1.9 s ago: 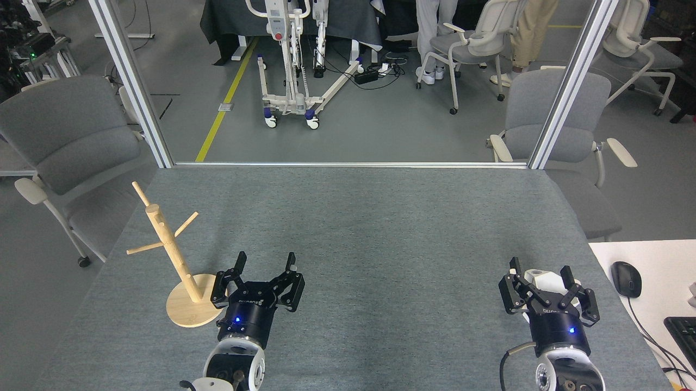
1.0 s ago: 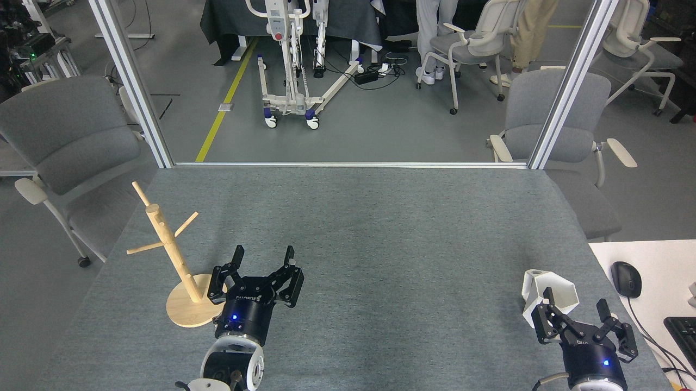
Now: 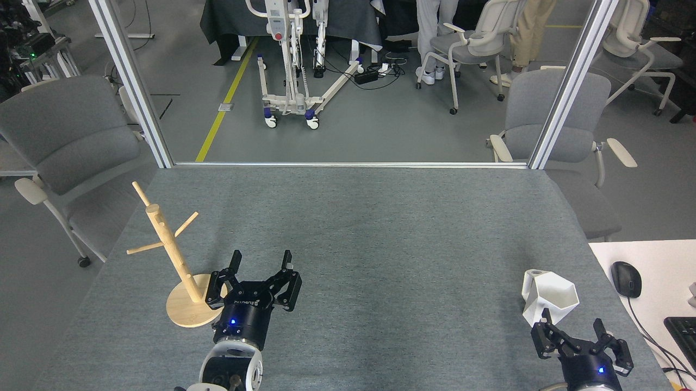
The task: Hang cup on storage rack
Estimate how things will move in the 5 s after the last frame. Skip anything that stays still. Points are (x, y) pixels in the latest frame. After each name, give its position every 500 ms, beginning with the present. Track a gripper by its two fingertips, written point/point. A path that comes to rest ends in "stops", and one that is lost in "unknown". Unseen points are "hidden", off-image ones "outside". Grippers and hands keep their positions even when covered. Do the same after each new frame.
white faceted cup: (547, 298) (547, 298) (547, 297) (547, 295) (546, 295) (546, 295) (546, 295) (547, 296) (545, 296) (541, 294) (560, 266)
robot's right gripper: (598, 322)/(549, 313) (590, 316)/(542, 308) (587, 309)/(540, 301) (585, 307)/(539, 299) (574, 303)/(528, 297) (573, 300)/(528, 294) (574, 298)/(529, 291) (576, 294)/(531, 286) (556, 286)/(544, 284) (546, 283)/(544, 283) (561, 262)/(560, 262)

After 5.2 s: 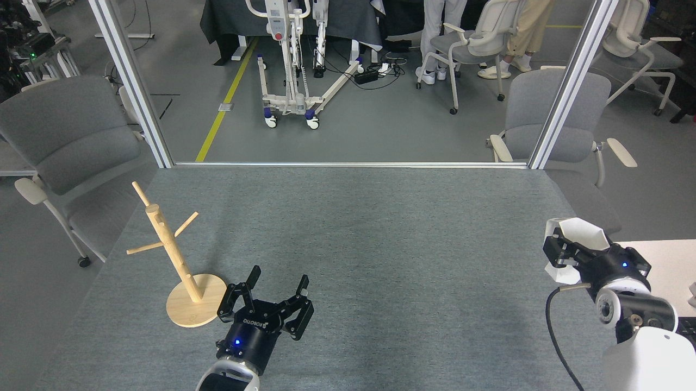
white faceted cup: (573, 250) (538, 182) (494, 177) (458, 188) (419, 203) (399, 215) (387, 219) (384, 221) (382, 224) stops
robot's left gripper: (262, 265)/(305, 273) (309, 277)/(350, 301) (338, 230)/(378, 257) (364, 226)/(401, 259) (381, 218)/(416, 253) (385, 221)/(420, 256) (384, 216)/(418, 249) (389, 215)/(413, 239) (399, 228)/(399, 228) stops
robot's right gripper: (577, 236)/(576, 236) (550, 146)/(550, 146) (504, 158)/(504, 158) (466, 171)/(466, 171) (418, 191)/(418, 191) (408, 202)/(408, 202) (389, 207)/(389, 207) (385, 215)/(385, 215) (383, 218)/(383, 218) (382, 223)/(380, 222) (405, 229)/(354, 224)

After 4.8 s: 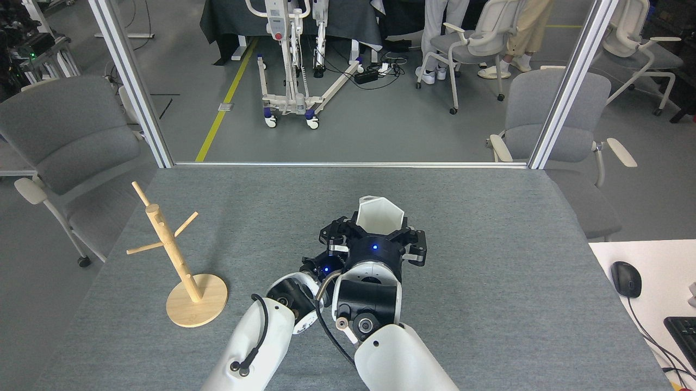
white faceted cup: (378, 226) (378, 226) (375, 230) (343, 265) (293, 311) (210, 315) (164, 297) (134, 283) (131, 277) (136, 273) (132, 269)
robot's left gripper: (396, 231)/(396, 231) (396, 231)/(396, 231) (392, 234)/(392, 234) (364, 265)/(364, 265) (325, 319)/(325, 319) (219, 307)/(219, 307) (179, 291)/(179, 291) (158, 274)/(158, 274) (161, 271)/(161, 271) (164, 267)/(164, 267) (162, 263)/(162, 263)
robot's right gripper: (403, 227)/(358, 223) (406, 206)/(354, 202) (449, 169)/(392, 156) (601, 223)/(551, 206) (621, 298)/(570, 281) (588, 334)/(537, 320) (579, 338)/(530, 325) (574, 328)/(527, 316) (571, 328)/(524, 315) (565, 326)/(519, 314) (562, 323)/(516, 311)

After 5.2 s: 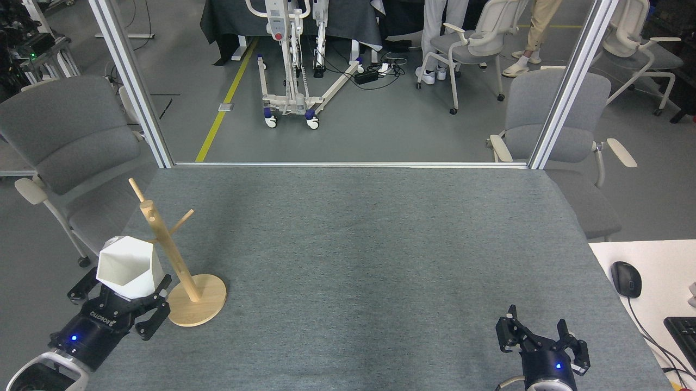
white faceted cup: (129, 267) (123, 276) (128, 272) (129, 269) (142, 272) (150, 271) (157, 273) (158, 278) stops
robot's left gripper: (157, 262)/(157, 262) (152, 270)/(152, 270) (157, 267)/(157, 267) (157, 264)/(157, 264) (170, 269)/(170, 269) (162, 262)/(186, 279) (145, 262)/(183, 284) (147, 270)/(186, 291) (138, 283)/(178, 302) (145, 309)/(185, 323) (218, 325)/(255, 337)

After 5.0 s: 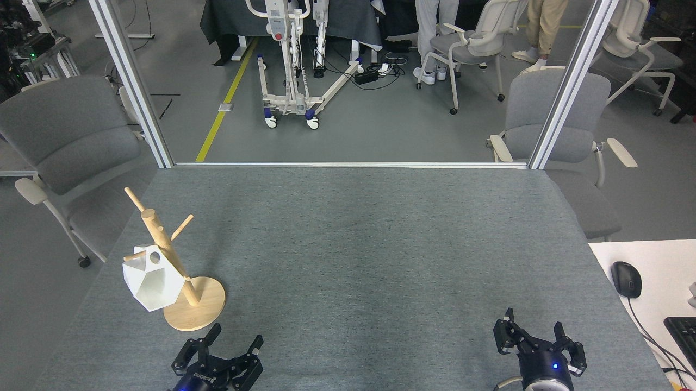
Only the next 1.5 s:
robot's left gripper: (224, 324)/(261, 335) (286, 264)/(327, 273) (292, 227)/(333, 234) (280, 232)/(324, 238)
robot's right gripper: (559, 325)/(513, 313) (567, 283)/(521, 273) (566, 237)/(517, 230) (557, 251)/(508, 246)

